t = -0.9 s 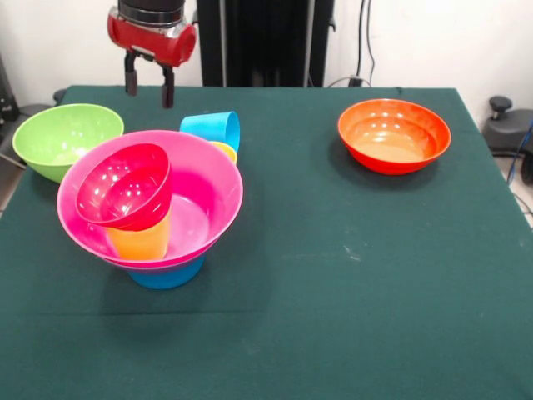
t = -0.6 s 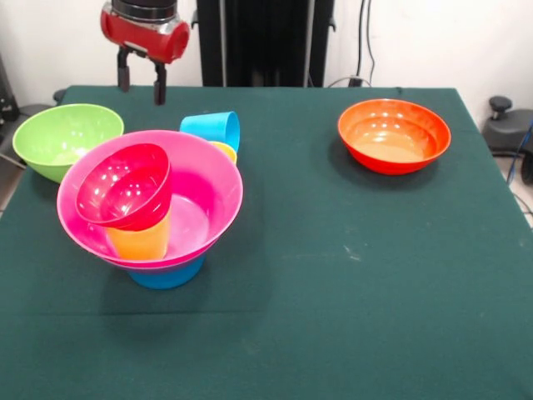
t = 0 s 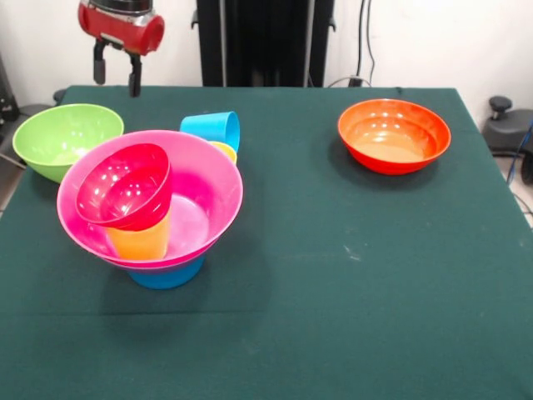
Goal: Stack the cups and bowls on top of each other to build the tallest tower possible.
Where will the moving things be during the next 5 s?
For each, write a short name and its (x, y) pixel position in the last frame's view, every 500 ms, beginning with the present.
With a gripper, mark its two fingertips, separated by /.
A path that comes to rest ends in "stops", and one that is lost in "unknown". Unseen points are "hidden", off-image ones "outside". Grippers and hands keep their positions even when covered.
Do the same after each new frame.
green bowl: (68, 143) (68, 143) (68, 143) (68, 143) (68, 143) (68, 143) (68, 143) (70, 142) (75, 136) (81, 123) (72, 119)
gripper: (137, 100)/(112, 90) (141, 80)/(118, 73) (172, 84)/(147, 81) (191, 93)/(168, 92) (178, 96)/(153, 94) (159, 96)/(134, 92) (151, 101)/(126, 96) (142, 112)/(116, 108) (143, 135)/(117, 131) (145, 145)/(121, 142) (131, 142)/(118, 141)

